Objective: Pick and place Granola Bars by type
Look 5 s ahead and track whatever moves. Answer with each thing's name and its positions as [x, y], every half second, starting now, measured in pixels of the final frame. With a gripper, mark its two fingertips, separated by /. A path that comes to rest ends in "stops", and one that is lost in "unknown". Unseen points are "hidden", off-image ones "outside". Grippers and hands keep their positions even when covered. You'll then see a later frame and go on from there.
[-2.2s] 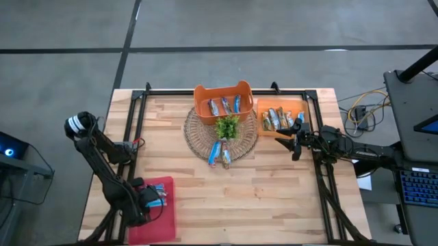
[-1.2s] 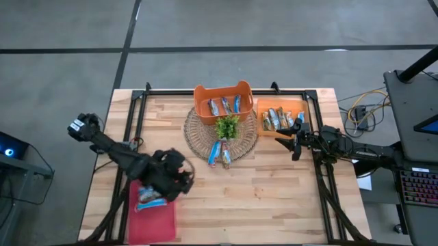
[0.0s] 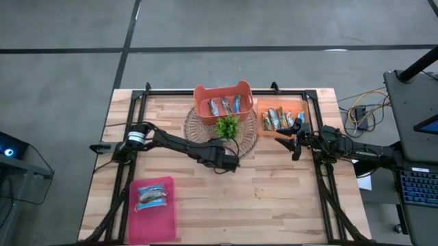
blue granola bar: hidden hidden hidden hidden [193, 150] [179, 163] [165, 176] [156, 192] [156, 206] [154, 209] [152, 210]
robot's left gripper: [206, 153]/[218, 158] [203, 155]/[212, 158] [206, 155]/[207, 155] [199, 149]/[199, 149] [183, 151]/[183, 151] [168, 160]/[168, 160] [154, 175]/[154, 175] [148, 193]/[148, 193] [147, 209]/[147, 209] [147, 212]/[147, 212] [144, 213]/[145, 214]

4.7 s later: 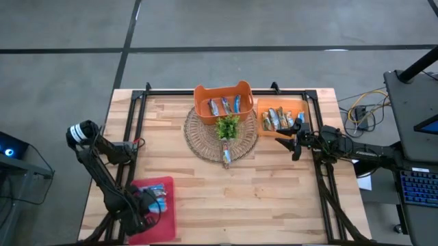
robot's left gripper: [145, 212]/[145, 212] [144, 212]/[146, 216] [147, 200]/[152, 210] [167, 183]/[176, 189] [192, 162]/[204, 166] [209, 149]/[220, 150] [221, 154]/[231, 154] [221, 156]/[231, 156] [223, 157]/[225, 157] [224, 156]/[224, 156] [231, 174]/[231, 174]

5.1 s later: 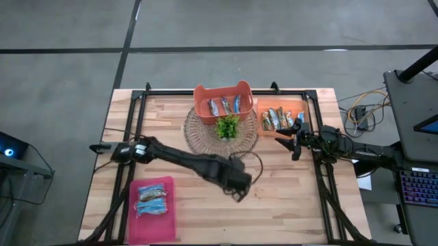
granola bar in blue and clear wrapper: hidden hidden [173, 189] [154, 198] [149, 210] [149, 216] [151, 219] stops
robot's left gripper: [231, 180]/[231, 180] [205, 187]/[205, 187] [172, 189]/[172, 189] [151, 199]/[151, 199] [147, 213]/[147, 213] [147, 220]/[147, 220] [144, 222]/[144, 223] [146, 217]/[145, 229] [167, 195]/[165, 211] [180, 150]/[183, 164] [182, 140]/[186, 154]

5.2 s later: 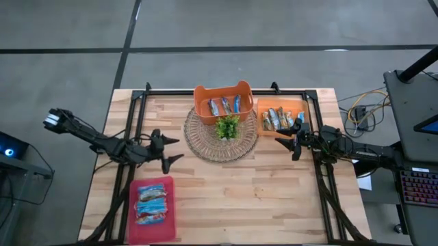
robot's left gripper: [179, 141]/[183, 154] [180, 149]/[181, 162] [177, 152]/[177, 165] [175, 147]/[174, 161] [170, 132]/[172, 145] [167, 127]/[172, 140] stops

